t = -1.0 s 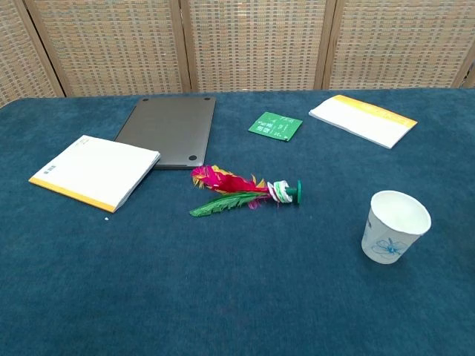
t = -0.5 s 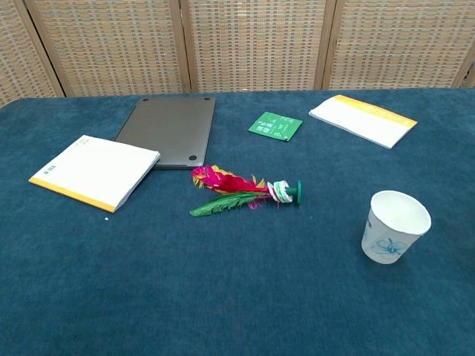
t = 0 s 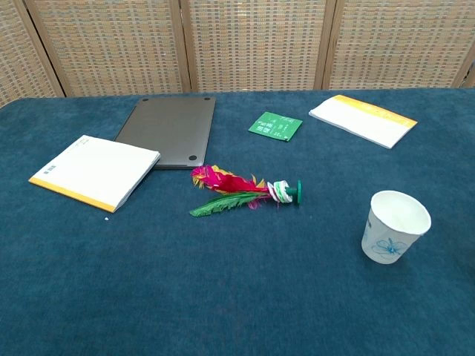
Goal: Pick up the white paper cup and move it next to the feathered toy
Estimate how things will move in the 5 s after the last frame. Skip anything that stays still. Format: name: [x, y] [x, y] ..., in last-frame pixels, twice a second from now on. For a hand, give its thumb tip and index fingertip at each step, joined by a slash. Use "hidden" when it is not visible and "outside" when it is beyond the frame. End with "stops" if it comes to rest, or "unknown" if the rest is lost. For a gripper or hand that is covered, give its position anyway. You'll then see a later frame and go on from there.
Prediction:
white paper cup: [393, 226] [393, 226] [393, 226] [393, 226] [393, 226] [390, 228] [353, 186] [337, 192] [346, 198] [357, 196] [361, 197]
robot hand: outside [474, 239]/[450, 131] [442, 246]/[397, 151] [416, 248]/[375, 175] [405, 248]/[372, 193] [394, 245]/[374, 200] [360, 197]/[351, 152] [342, 200]/[344, 160] [351, 207]/[353, 169] [368, 213]/[357, 158] [356, 214]/[338, 162]

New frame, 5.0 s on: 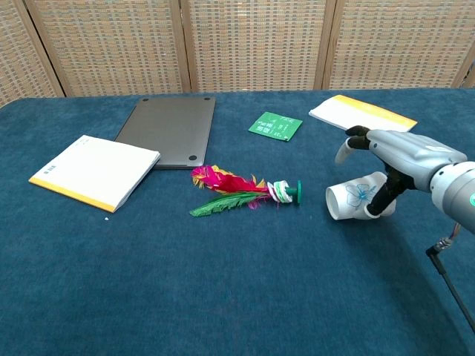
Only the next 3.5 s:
white paper cup: [361, 197] [361, 197] [362, 199] [358, 198] [338, 198] [333, 195] [345, 198] [356, 198]
robot hand: [356, 214]/[338, 162] [350, 219]/[336, 177] [348, 223]/[335, 186] [342, 217]/[334, 183] [319, 205]/[321, 171] [318, 195]/[324, 164] [341, 195]/[347, 164] [370, 198]/[368, 154]

